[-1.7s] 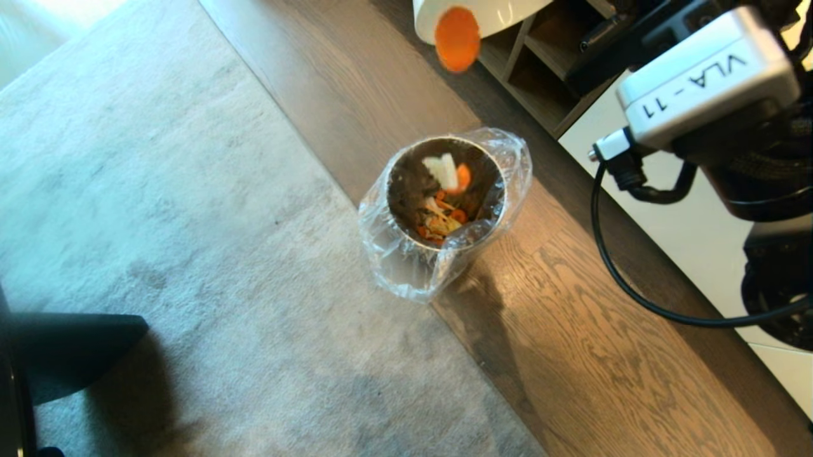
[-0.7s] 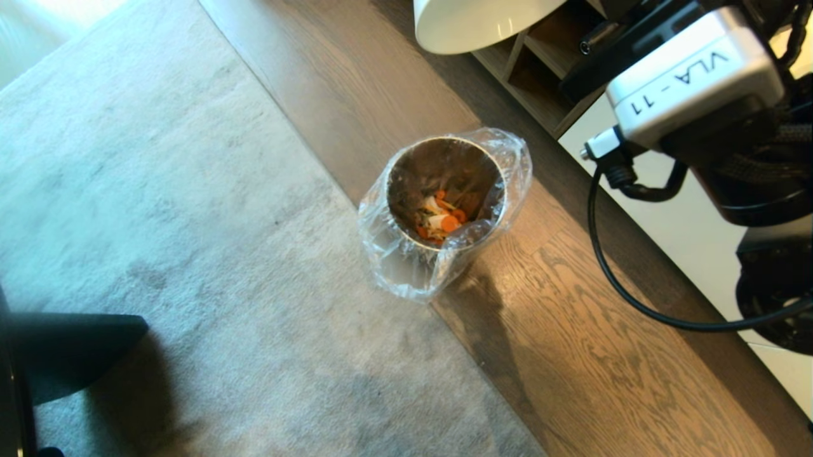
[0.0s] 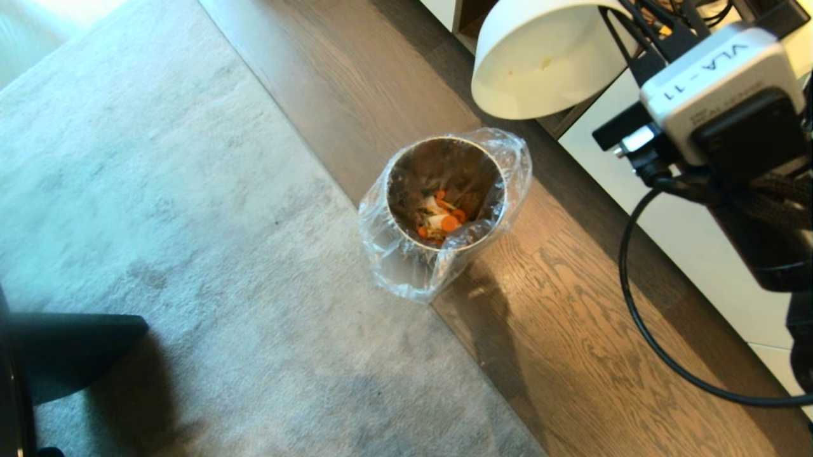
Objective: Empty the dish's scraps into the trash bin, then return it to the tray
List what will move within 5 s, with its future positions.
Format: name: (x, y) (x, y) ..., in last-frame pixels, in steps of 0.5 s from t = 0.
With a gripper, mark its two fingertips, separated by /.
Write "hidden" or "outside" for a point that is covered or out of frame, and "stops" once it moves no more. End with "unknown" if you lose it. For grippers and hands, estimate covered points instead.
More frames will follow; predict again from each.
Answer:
white bowl: (556, 48) (643, 109) (722, 171) (745, 249) (770, 354) (768, 414) (770, 452) (778, 452) stops
robot's right gripper: outside (717, 69)/(723, 65) (795, 139)/(801, 136) (811, 215)/outside outside outside outside outside stops

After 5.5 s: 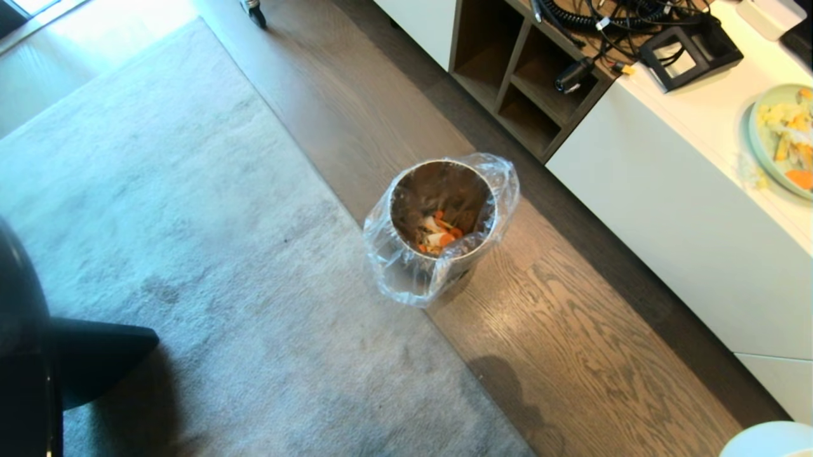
orange carrot slice: (446, 239) (443, 255) hidden hidden hidden hidden hidden hidden hidden hidden hidden
white and orange vegetable scraps: (437, 235) (436, 252) (434, 268) (432, 284) (432, 301) (433, 315) hidden hidden hidden hidden hidden

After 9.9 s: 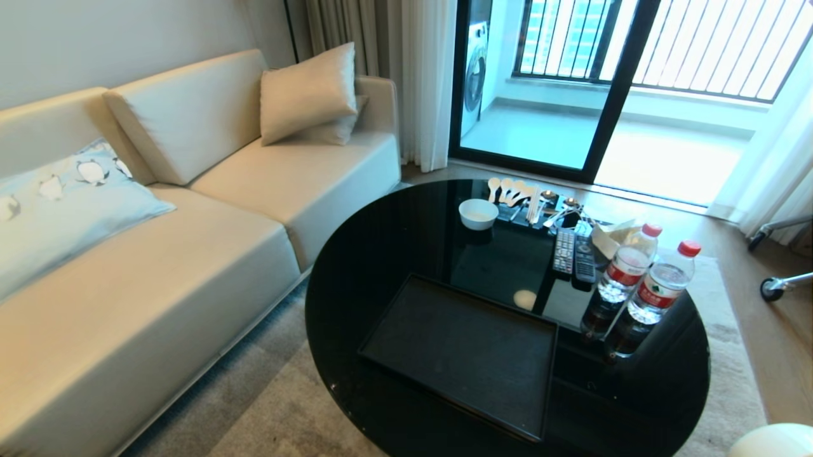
white bowl: (783, 452) (773, 442) (763, 433) (729, 415) (615, 386) (517, 370) (471, 354) (465, 339) (471, 322) (485, 324) (496, 328)
robot's right gripper: outside outside outside (756, 384)/(759, 382) (630, 360)/(632, 359) (539, 356)/(541, 356) (486, 348)/(488, 349) (496, 343)/(498, 343) (496, 325)/(498, 326) (509, 331)/(511, 332) (524, 340)/(526, 341)

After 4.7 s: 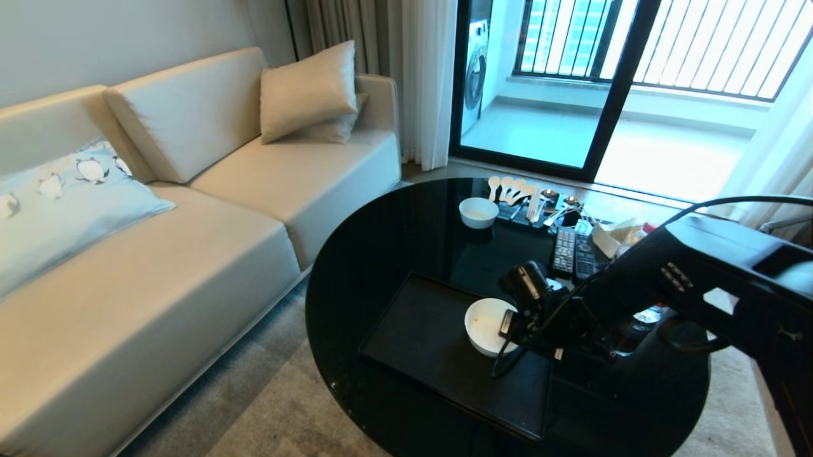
robot's right gripper: (519, 338)/(521, 339) (519, 335)/(532, 340) (512, 305)/(549, 316) (540, 284)/(594, 287) (605, 317)/(655, 312) (688, 359)/(690, 359) (748, 420)/(750, 420) (803, 456)/(805, 456) outside outside outside

